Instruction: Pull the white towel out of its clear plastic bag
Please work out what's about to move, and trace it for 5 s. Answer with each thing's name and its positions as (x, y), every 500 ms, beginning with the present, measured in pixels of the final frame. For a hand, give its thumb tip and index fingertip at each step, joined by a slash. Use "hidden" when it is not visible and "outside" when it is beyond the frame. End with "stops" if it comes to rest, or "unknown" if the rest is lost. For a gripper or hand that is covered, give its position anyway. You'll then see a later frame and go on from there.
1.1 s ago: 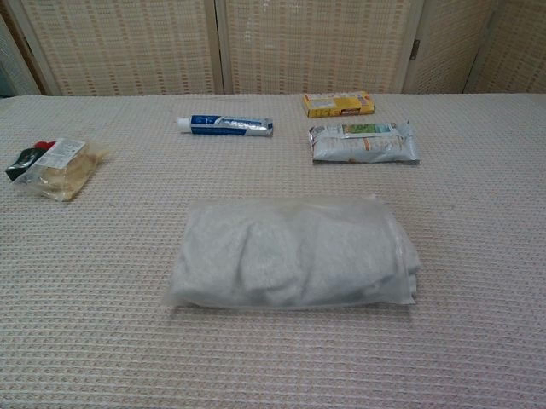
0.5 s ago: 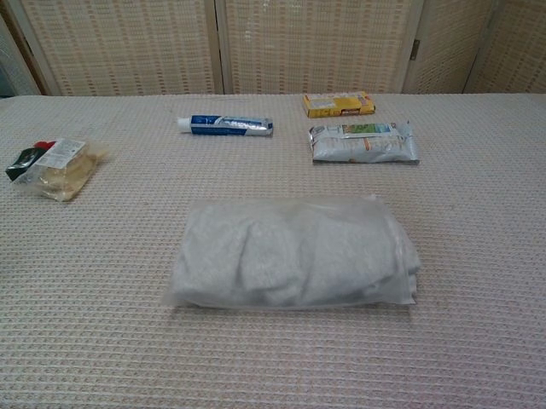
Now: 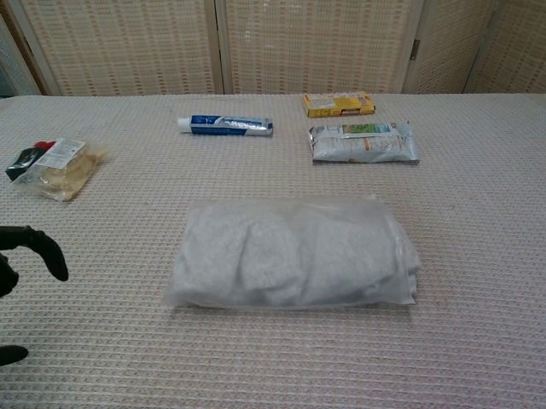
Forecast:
clear plastic bag: (292, 252) (292, 252) (292, 252) (292, 252) (292, 252) (292, 252) (292, 251) (290, 249) (287, 247) (281, 244) (237, 234)
white towel: (296, 254) (296, 254) (296, 254) (296, 254) (296, 254) (297, 254) (297, 253) (296, 251) (294, 249) (292, 246) (333, 243)
left robot hand: (26, 352)/(65, 279) (142, 327)/(154, 295) (170, 319)/(181, 284) (185, 311)/(195, 282) (189, 298)/(190, 288) (190, 295)/(189, 290) (189, 292)/(187, 287) (184, 282)/(182, 276) (181, 275)/(179, 270) (174, 263)/(172, 258) (123, 237)/(121, 231)
right robot hand: outside outside outside outside outside outside (495, 261)/(471, 230) (428, 249)/(410, 221) (408, 260)/(388, 226) (404, 254)/(390, 228) outside

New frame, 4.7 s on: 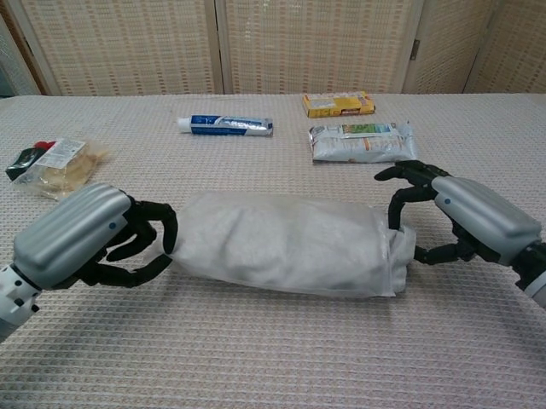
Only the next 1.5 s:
clear plastic bag: (278, 244) (210, 228) (156, 217) (157, 223)
white towel: (291, 245) (362, 241) (420, 238) (427, 244)
left robot hand: (170, 257)/(168, 252) (92, 223)/(89, 218) (32, 202)/(33, 183) (41, 232)/(60, 153)

